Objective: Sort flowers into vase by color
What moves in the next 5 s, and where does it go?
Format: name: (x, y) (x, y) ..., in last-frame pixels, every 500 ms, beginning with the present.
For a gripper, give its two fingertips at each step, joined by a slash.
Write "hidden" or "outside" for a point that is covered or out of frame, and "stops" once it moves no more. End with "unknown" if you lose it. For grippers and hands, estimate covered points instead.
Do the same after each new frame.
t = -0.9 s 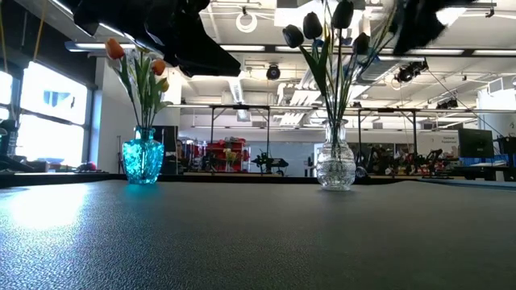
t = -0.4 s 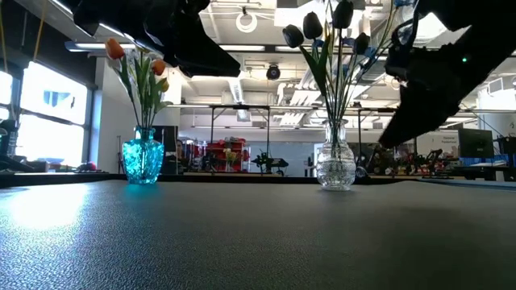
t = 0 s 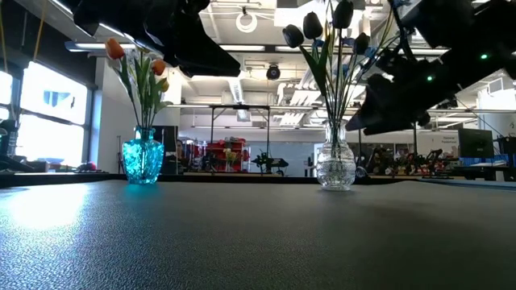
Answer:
clear glass vase: (335, 159) (335, 159) (329, 156) (310, 158) (292, 160) stops
left gripper: (239, 72)/(239, 65) (239, 72)/(239, 65) (239, 72)/(239, 65) (240, 72)/(240, 64) (240, 72)/(240, 64) (240, 72)/(240, 64) (238, 76)/(238, 68) (239, 74)/(239, 66) (237, 72)/(238, 64) (175, 38)/(173, 27) (143, 42)/(139, 31)
right gripper: (346, 127)/(364, 132) (324, 135)/(338, 138) (316, 131)/(324, 132) (300, 136)/(309, 137) (285, 140)/(293, 141) (301, 136)/(314, 138) (348, 131)/(352, 133) (403, 92)/(389, 111) (434, 42)/(406, 68) (432, 47)/(408, 66) (432, 48)/(408, 68)

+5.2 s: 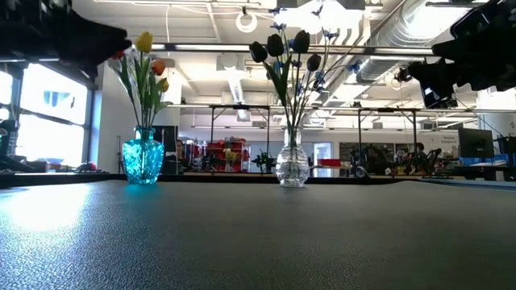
left gripper: (131, 44)/(126, 33) (130, 63)/(125, 52) (129, 69)/(123, 59) stops
right gripper: (432, 49)/(408, 68) (434, 77)/(411, 96) (451, 47)/(422, 69) (448, 43)/(419, 64) (439, 50)/(414, 69) stops

